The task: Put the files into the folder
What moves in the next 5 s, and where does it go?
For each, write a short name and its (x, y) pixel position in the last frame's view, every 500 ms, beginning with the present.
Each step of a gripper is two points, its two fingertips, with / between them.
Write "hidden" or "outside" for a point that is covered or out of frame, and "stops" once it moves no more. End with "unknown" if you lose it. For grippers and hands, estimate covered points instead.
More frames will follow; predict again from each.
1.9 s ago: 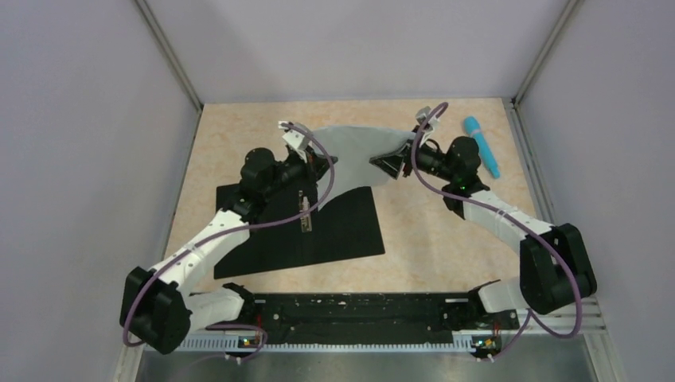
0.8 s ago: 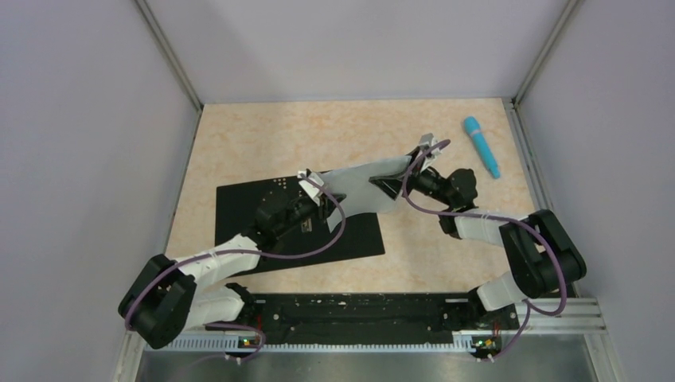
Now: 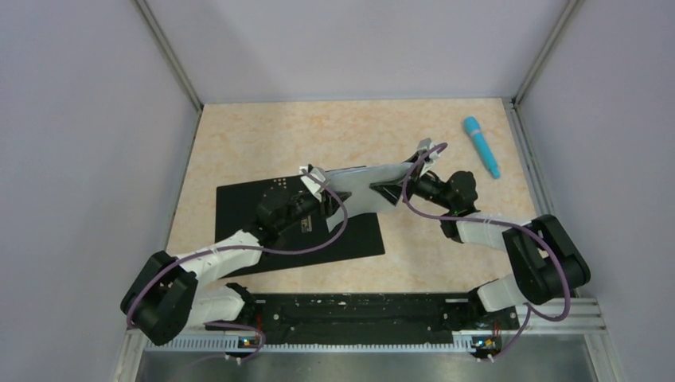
white paper sheets: (366, 191) (367, 190) (366, 178) (363, 163) (359, 160) (354, 169) (339, 195) (337, 201) (341, 203) (343, 204) (345, 205)
left gripper: (352, 193)/(349, 196) (355, 190)/(352, 193) (354, 176)/(351, 179) (349, 162)/(347, 165) (346, 160)/(344, 163) (336, 159)/(334, 165) (310, 174)/(308, 182) (302, 192)/(299, 200) (302, 202)/(299, 211) stops
right gripper: (369, 185)/(371, 188) (370, 186)/(372, 189) (370, 180)/(372, 183) (371, 168)/(373, 171) (372, 160)/(374, 163) (363, 163)/(365, 166) (346, 185)/(348, 188) (346, 191)/(348, 194) (349, 193)/(351, 197) stops

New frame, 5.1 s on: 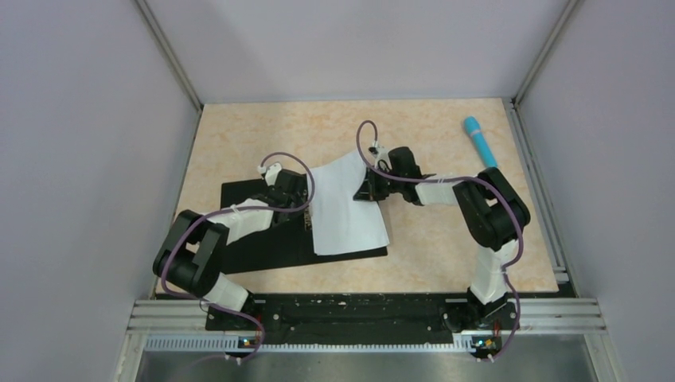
white paper sheets: (346, 206) (350, 207) (351, 209) (352, 212) (354, 217) stops
black folder with metal clip: (301, 218) (306, 221) (309, 226) stops
left gripper: (307, 204)/(304, 213) (311, 207)/(307, 216) (313, 213)/(307, 223) stops
right gripper: (352, 196)/(354, 199) (355, 197)/(357, 200) (357, 199)/(359, 202) (360, 202)/(362, 205) (361, 207)/(363, 210) (361, 209)/(363, 213) (362, 210)/(364, 213) (362, 209)/(364, 212) (360, 209)/(363, 212) (362, 206)/(371, 209) (363, 204)/(375, 206)

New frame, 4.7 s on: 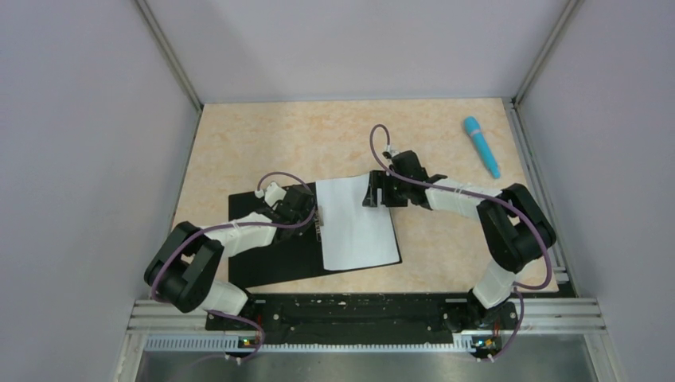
left gripper: (314, 216)/(307, 227) (314, 216)/(307, 227) (315, 214)/(303, 231) (303, 220)/(289, 239) (291, 226)/(276, 247) (279, 232)/(262, 255) stops
right gripper: (364, 205)/(376, 207) (363, 204)/(374, 205) (370, 199)/(382, 201) (354, 206)/(364, 208) (337, 213)/(345, 216) (320, 219)/(327, 223) (320, 220)/(326, 224) (320, 222)/(326, 225) (320, 224)/(326, 227) (321, 229)/(327, 233) (321, 229)/(327, 233)

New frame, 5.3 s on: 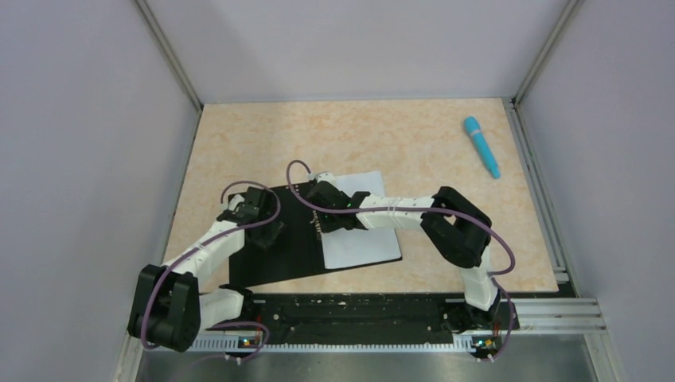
white paper sheets: (355, 219) (363, 196) (367, 191) (369, 192) (369, 192) (369, 192) (369, 192) (369, 192) (371, 194) (374, 198) (376, 202)
black folder with metal clip: (311, 227) (323, 211) (328, 206) (329, 206) (329, 206) (329, 206) (329, 206) (329, 206) (330, 208) (331, 211) (333, 213)
right gripper: (320, 228)/(326, 232) (333, 210)/(339, 215) (337, 205)/(343, 209) (341, 205)/(348, 209) (337, 203)/(345, 207) (330, 205)/(337, 209) (329, 207)/(336, 210) (329, 211)/(336, 213) (332, 214)/(340, 217) (336, 216)/(343, 218) (337, 216)/(344, 218)

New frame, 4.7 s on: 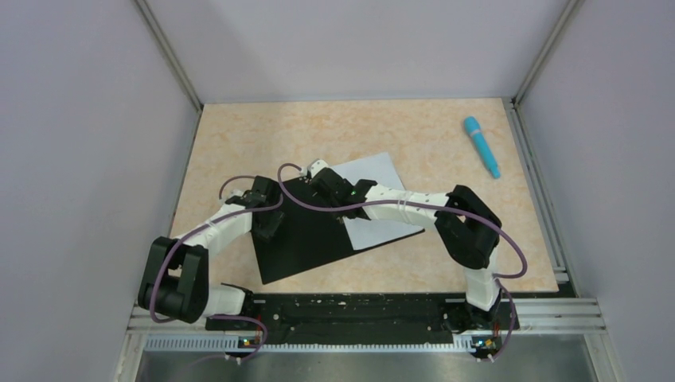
white paper sheets: (376, 201) (377, 203) (378, 206) (378, 208) (379, 209) stops
right gripper: (337, 216)/(344, 218) (338, 216)/(344, 218) (339, 216)/(345, 218) (339, 216)/(345, 218) (339, 216)/(345, 218) (339, 218)/(345, 220) (340, 223)/(347, 225) stops

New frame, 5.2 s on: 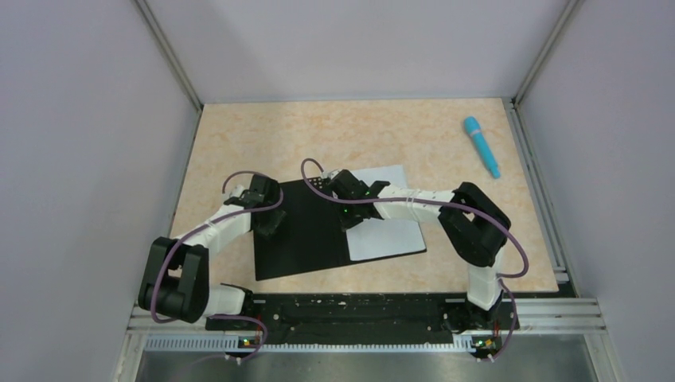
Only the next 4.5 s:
white paper sheets: (381, 212) (381, 211) (381, 211) (382, 210) (382, 210) (382, 210) (382, 210) (386, 208) (390, 200) (392, 196)
black folder with metal clip: (336, 218) (336, 218) (337, 217) (337, 216) (337, 216) (337, 216) (337, 216) (342, 215) (344, 206) (343, 200)
left gripper: (286, 212)/(270, 234) (286, 211)/(271, 233) (287, 210)/(271, 232) (288, 208)/(272, 231) (288, 204)/(266, 230) (279, 197)/(247, 228) (273, 199)/(240, 230) (269, 200)/(237, 231) (261, 209)/(236, 238) (261, 208)/(249, 231)
right gripper: (342, 227)/(348, 228) (341, 225)/(347, 226) (341, 223)/(347, 224) (341, 221)/(347, 222) (340, 219)/(347, 220) (338, 221)/(345, 222) (337, 223)/(344, 224) (342, 220)/(350, 221) (349, 208)/(356, 209) (353, 201)/(360, 202)

